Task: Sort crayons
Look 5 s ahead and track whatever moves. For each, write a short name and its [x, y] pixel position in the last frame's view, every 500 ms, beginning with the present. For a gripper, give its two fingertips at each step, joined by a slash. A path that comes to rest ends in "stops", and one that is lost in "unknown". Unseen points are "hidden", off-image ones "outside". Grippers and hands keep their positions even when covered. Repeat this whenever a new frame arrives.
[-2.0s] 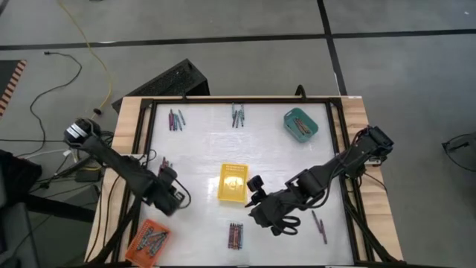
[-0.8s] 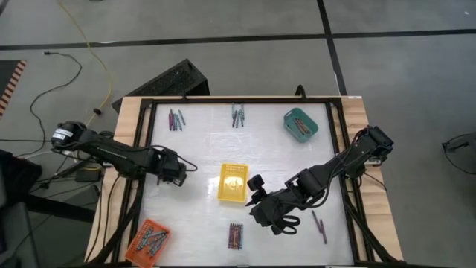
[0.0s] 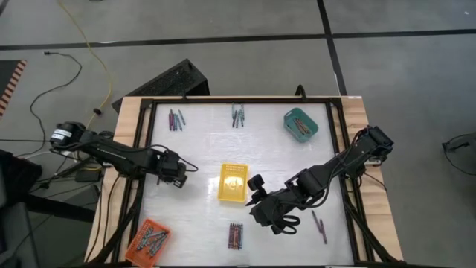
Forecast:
left gripper: [168, 173]/[171, 174] [161, 202]/[164, 203] [155, 230]/[156, 232] [153, 237]/[154, 239] [152, 238]/[154, 240] [152, 236]/[155, 240] [152, 234]/[157, 240] [163, 199]/[168, 201] [174, 163]/[179, 162] [183, 133]/[187, 130] [180, 126]/[186, 124]
right gripper: [245, 205]/[249, 214] [244, 204]/[249, 213] [244, 202]/[248, 211] [244, 201]/[248, 210] [244, 200]/[248, 209] [244, 200]/[248, 209] [244, 200]/[248, 209] [248, 202]/[251, 211] [251, 203]/[255, 212] [255, 205]/[258, 214] [256, 206]/[260, 215]

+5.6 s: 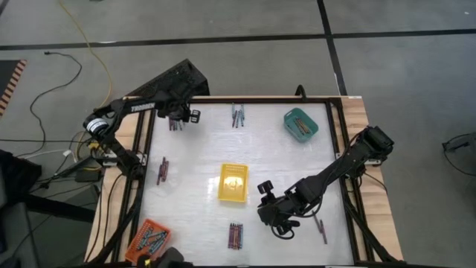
teal crayon: [182, 117] [182, 117] [180, 118] [181, 119] [181, 119] [181, 118] [181, 118] [183, 118] [189, 120] [184, 132] hidden
left gripper: [178, 118]/[185, 118] [178, 118]/[185, 117] [178, 118]/[182, 118] [180, 115]/[185, 116] [180, 116]/[185, 117] [178, 118]/[185, 119] [179, 118]/[183, 118] [181, 118]/[184, 118] [187, 119]/[190, 121] [184, 130]/[186, 132] [169, 174]/[171, 177]

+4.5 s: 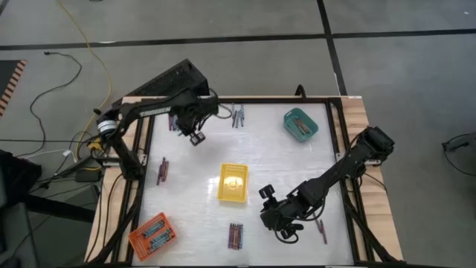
teal crayon: [184, 132] hidden hidden hidden hidden hidden [154, 233] stops
left gripper: [184, 130]/[186, 132] [169, 174]/[171, 177] [152, 221]/[154, 223] [145, 237]/[147, 239] [145, 238]/[147, 240] [147, 237]/[148, 239] [146, 234]/[150, 240] [178, 210]/[182, 214] [210, 151]/[215, 155] [196, 128]/[202, 131] [176, 121]/[181, 124]
right gripper: [260, 211]/[264, 220] [260, 211]/[263, 220] [257, 209]/[261, 218] [253, 207]/[257, 216] [252, 205]/[256, 214] [252, 205]/[256, 214] [252, 205]/[256, 214] [251, 205]/[255, 214] [253, 211]/[257, 219] [255, 214]/[259, 222] [259, 218]/[263, 227]

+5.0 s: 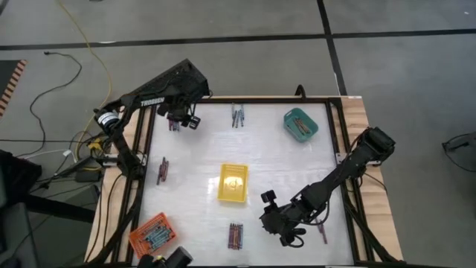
teal crayon: [178, 123] [178, 123] [178, 123] [178, 123] [180, 123] [181, 124] [183, 127] [181, 124] [185, 123] [190, 123] [194, 123]
dark purple crayon: [170, 122] [170, 122] [170, 122] [170, 122] [164, 122] [156, 122] stops
magenta crayon: [173, 122] [173, 122] [173, 122] [173, 122] [168, 122] [162, 122] stops
violet crayon: [171, 117] [171, 117] [171, 117] [171, 117] [167, 117] [160, 117] stops
left gripper: [176, 121]/[181, 124] [174, 119]/[181, 121] [173, 118]/[179, 118] [173, 117]/[178, 118] [171, 118]/[181, 120] [170, 118]/[182, 121] [176, 121]/[185, 125] [165, 155]/[171, 160] [159, 195]/[164, 199] [155, 228]/[158, 232] [151, 233]/[155, 237]

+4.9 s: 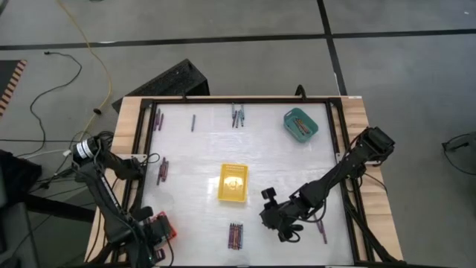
teal crayon: [193, 123] [195, 123] [194, 123] [193, 123] hidden hidden [195, 123] [195, 123] [196, 124] [196, 137] hidden
left gripper: [152, 233]/[155, 237] [150, 232]/[155, 239] [167, 218]/[172, 224] [186, 182]/[192, 187] [198, 139]/[206, 142] [193, 130]/[202, 132] [190, 123]/[199, 125] [193, 122]/[199, 124] [195, 122]/[199, 124] [196, 135]/[198, 137] [190, 161]/[192, 163]

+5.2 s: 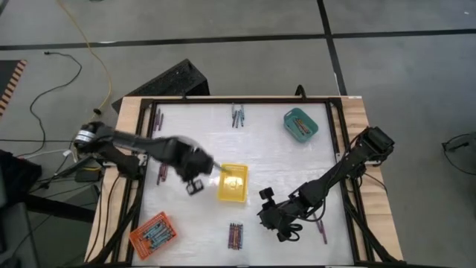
left gripper: [185, 178]/[187, 180] [164, 221]/[165, 223] [155, 233]/[156, 235] stops
right gripper: [257, 214]/[260, 223] [256, 213]/[259, 222] [254, 209]/[257, 218] [254, 209]/[257, 218] [253, 209]/[256, 218] [253, 208]/[256, 217] [249, 217]/[252, 226] [245, 225]/[248, 234] [241, 234]/[245, 242] [238, 233]/[242, 241] [236, 233]/[240, 240]

